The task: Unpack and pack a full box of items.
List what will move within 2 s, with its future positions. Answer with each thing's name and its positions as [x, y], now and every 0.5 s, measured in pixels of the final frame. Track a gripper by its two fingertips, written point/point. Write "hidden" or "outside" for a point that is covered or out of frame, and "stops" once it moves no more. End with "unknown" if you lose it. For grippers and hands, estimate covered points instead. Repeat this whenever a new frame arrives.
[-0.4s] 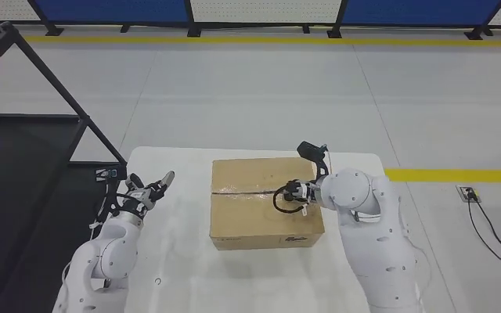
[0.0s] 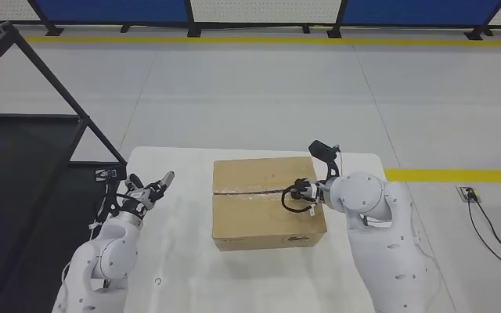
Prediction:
robot's left gripper: [134, 179]/[175, 173] [130, 180]/[171, 174] [122, 183]/[163, 175] [114, 186]/[154, 178] [116, 187]/[155, 180]
robot's right gripper: [290, 187]/[291, 188] [270, 188]/[270, 188] [240, 190]/[241, 190] [216, 192]/[216, 192] [205, 173]/[205, 173]

